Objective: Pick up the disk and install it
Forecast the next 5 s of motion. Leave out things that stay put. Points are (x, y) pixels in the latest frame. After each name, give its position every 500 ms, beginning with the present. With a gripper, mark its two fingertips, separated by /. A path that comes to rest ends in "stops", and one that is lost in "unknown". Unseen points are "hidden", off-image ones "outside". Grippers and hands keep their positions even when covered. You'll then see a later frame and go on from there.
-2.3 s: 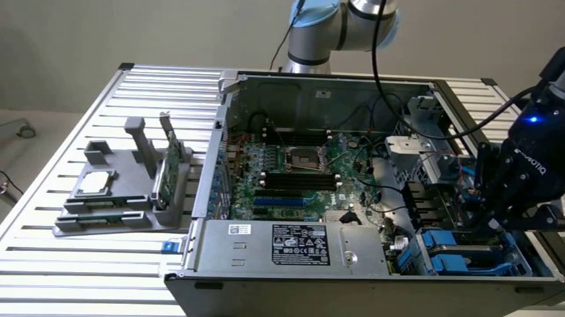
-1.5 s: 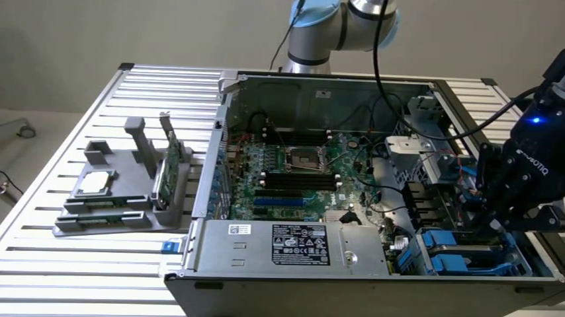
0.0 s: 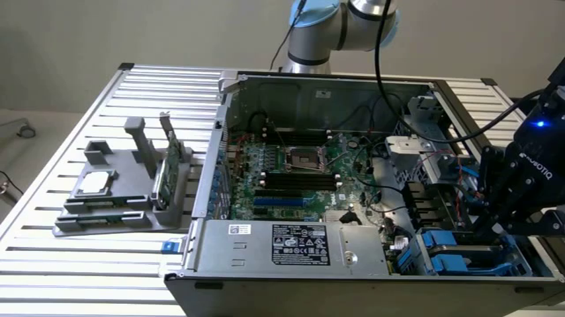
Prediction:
gripper: (485, 237)/(482, 233) (484, 237)/(482, 233) (484, 237)/(481, 233) (484, 237)/(481, 233) (483, 237)/(480, 232) (482, 236)/(480, 232) (481, 235)/(479, 231) (481, 234)/(478, 230) (481, 234)/(478, 230) (481, 235)/(477, 229) (487, 240)/(475, 222)

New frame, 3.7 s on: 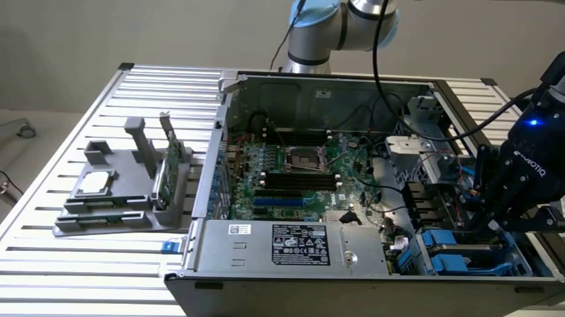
gripper: (481, 234)/(478, 230) (481, 234)/(478, 230) (484, 238)/(475, 225) (487, 239)/(475, 221) (490, 237)/(478, 219) (493, 234)/(481, 216) (497, 231)/(484, 213) (501, 227)/(488, 209) (504, 224)/(490, 205) (504, 221)/(490, 203) (500, 220)/(486, 201)

